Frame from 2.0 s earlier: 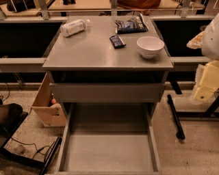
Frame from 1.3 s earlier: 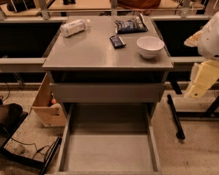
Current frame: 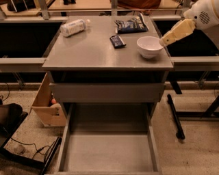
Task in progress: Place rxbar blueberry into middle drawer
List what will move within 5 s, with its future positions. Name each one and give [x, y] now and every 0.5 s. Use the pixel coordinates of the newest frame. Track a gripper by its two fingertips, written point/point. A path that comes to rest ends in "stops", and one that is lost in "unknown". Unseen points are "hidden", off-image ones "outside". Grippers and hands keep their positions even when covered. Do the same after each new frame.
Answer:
robot gripper with yellow fingers: [161, 43]/[184, 15] [156, 41]/[178, 14] [139, 36]/[159, 12] [124, 33]/[142, 14] [119, 39]/[134, 21] [114, 44]/[128, 28] [109, 48]/[123, 32] [108, 49]/[122, 34] [108, 49]/[121, 37] [114, 46]/[121, 40] [115, 46]/[121, 40]

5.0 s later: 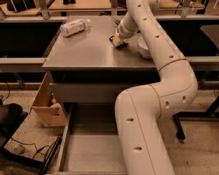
small dark blue rxbar: [119, 42] [124, 38] [134, 29] [138, 26] [142, 24] [146, 24] [150, 27] [160, 32] [177, 33] [189, 40] [182, 55]
robot gripper with yellow fingers: [115, 46]/[121, 40] [120, 42]/[127, 36] [130, 32]/[139, 27] [134, 30]/[143, 24] [139, 28]/[148, 22] [143, 27]/[153, 21] [146, 30]/[158, 24] [155, 35]/[170, 30] [170, 36]/[188, 32] [183, 45]/[194, 37] [176, 61]/[185, 51]

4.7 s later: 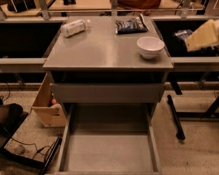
small dark blue rxbar: [193, 42] [176, 61] [159, 80] [141, 96] [127, 104] [125, 111] [121, 116] [116, 123] [111, 135] [110, 139] [109, 140]
robot gripper with yellow fingers: [187, 49]/[197, 38] [170, 67]/[179, 58] [154, 86]/[162, 77] [137, 102]/[144, 93] [124, 110]/[130, 102] [122, 116]/[128, 109] [118, 120]/[124, 114] [114, 127]/[119, 121] [109, 139]/[115, 133] [108, 144]/[113, 138] [108, 145]/[113, 138]

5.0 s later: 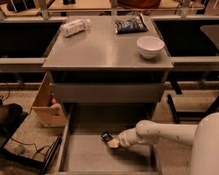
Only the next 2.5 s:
small dark blue rxbar: [109, 140] [109, 143] [109, 146] stops
robot gripper with yellow fingers: [108, 145]/[113, 138] [106, 147]/[114, 135] [104, 149]/[115, 132] [104, 149]/[118, 130] [107, 149]/[120, 130] [109, 151]/[121, 130]

